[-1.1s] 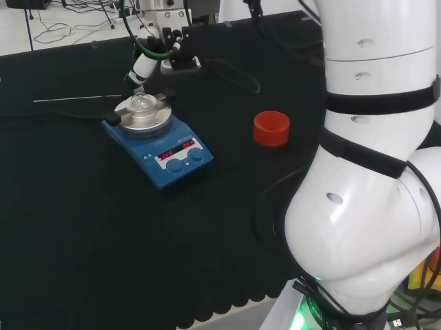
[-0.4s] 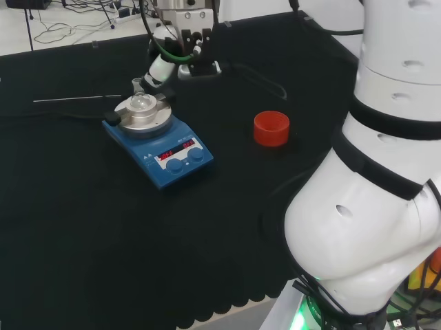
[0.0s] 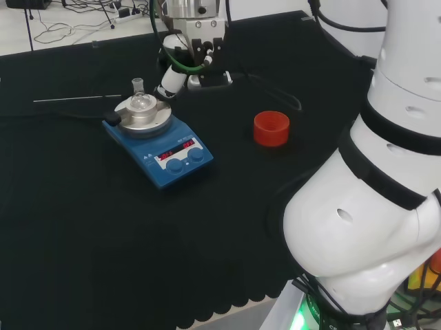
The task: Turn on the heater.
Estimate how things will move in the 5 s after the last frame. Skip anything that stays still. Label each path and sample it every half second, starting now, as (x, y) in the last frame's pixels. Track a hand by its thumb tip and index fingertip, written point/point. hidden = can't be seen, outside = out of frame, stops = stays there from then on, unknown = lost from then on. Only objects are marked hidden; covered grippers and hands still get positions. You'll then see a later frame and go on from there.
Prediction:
five-fingered robot hand: (157, 98)/(161, 68) (168, 132)/(166, 104) (176, 148)/(167, 122) (182, 157)/(170, 133) (186, 168)/(172, 144) (189, 176)/(175, 152) (192, 181)/(177, 157) (192, 182)/(177, 158) stops

